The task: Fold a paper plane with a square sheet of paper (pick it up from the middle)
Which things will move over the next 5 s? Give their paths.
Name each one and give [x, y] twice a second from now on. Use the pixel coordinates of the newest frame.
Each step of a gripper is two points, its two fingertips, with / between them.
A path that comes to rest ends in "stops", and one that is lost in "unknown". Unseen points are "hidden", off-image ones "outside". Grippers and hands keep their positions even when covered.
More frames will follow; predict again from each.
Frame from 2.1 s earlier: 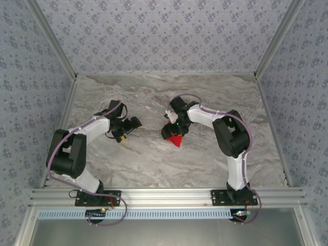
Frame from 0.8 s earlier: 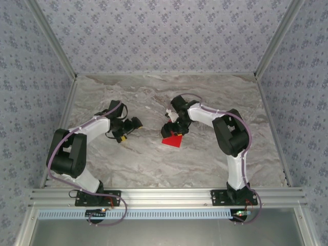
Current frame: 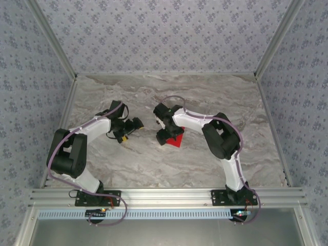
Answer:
robot's left gripper: [128, 138]/[141, 128] [128, 138]/[141, 129] [128, 139]/[141, 129] [135, 136]/[147, 127] [149, 133]/[155, 128] [156, 135]/[160, 132] [155, 137]/[159, 135] [141, 134]/[145, 130] stops
robot's right gripper: [165, 144]/[176, 137] [164, 142]/[177, 137] [167, 142]/[177, 137] [167, 140]/[177, 137] [167, 139]/[176, 138] [168, 138]/[176, 137] [168, 137]/[177, 134] [164, 142]/[174, 136] [164, 141]/[175, 135] [167, 139]/[174, 136] [166, 138]/[174, 136]

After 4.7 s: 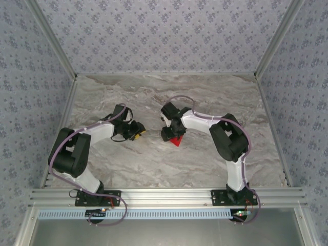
robot's left gripper: [141, 135]/[144, 131] [147, 135]/[151, 131] [155, 134]/[160, 130] [161, 134]/[165, 130] [165, 132]/[167, 129] [166, 132]/[167, 130] [166, 133]/[167, 131] [165, 133]/[167, 131] [164, 136]/[166, 134] [158, 132]/[160, 130] [166, 134]/[167, 133]
robot's right gripper: [166, 139]/[174, 136] [166, 138]/[174, 136] [166, 137]/[174, 136] [167, 136]/[174, 136] [168, 134]/[174, 135] stops

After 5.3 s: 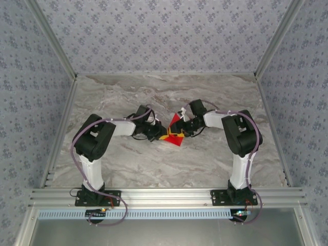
robot's left gripper: [168, 136]/[168, 136] [167, 138]/[167, 138] [167, 138]/[167, 138] [170, 136]/[171, 135] [171, 135]/[172, 134] [169, 136]/[170, 135] [171, 132]/[172, 131] [170, 133]/[171, 132] [170, 133]/[171, 132] [170, 133]/[171, 132] [172, 131]/[173, 130]
robot's right gripper: [169, 133]/[175, 135] [176, 131]/[182, 134] [182, 133]/[184, 133] [175, 132]/[177, 133] [174, 131]/[176, 132] [174, 131]/[176, 132] [175, 130]/[177, 131] [172, 129]/[177, 131] [173, 131]/[174, 132] [176, 133]/[177, 133] [177, 132]/[177, 132]

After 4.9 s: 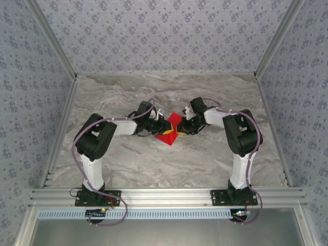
robot's left gripper: [172, 130]/[173, 130] [174, 132]/[175, 131] [173, 134]/[174, 134] [172, 135]/[173, 134] [172, 136]/[173, 135] [171, 136]/[172, 135] [171, 136]/[172, 136] [170, 137]/[171, 136] [170, 136]/[171, 136] [169, 136]/[171, 135] [168, 129]/[169, 128]

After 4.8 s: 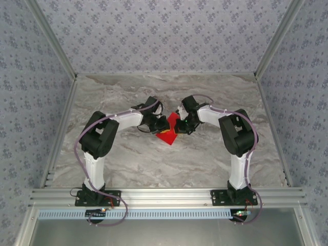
robot's left gripper: [168, 131]/[169, 130] [169, 129]/[170, 128] [165, 129]/[166, 129] [165, 126]/[166, 126] [167, 127]/[167, 127] [160, 124]/[161, 124] [170, 126]/[170, 126] [167, 129]/[167, 129] stops
robot's right gripper: [176, 133]/[176, 133] [176, 133]/[176, 133] [176, 133]/[176, 133] [176, 133]/[176, 133] [176, 133]/[176, 133] [176, 133]/[176, 133] [176, 133]/[176, 133] [176, 133]/[176, 133] [168, 138]/[168, 138] [167, 141]/[167, 141] [169, 142]/[169, 142]

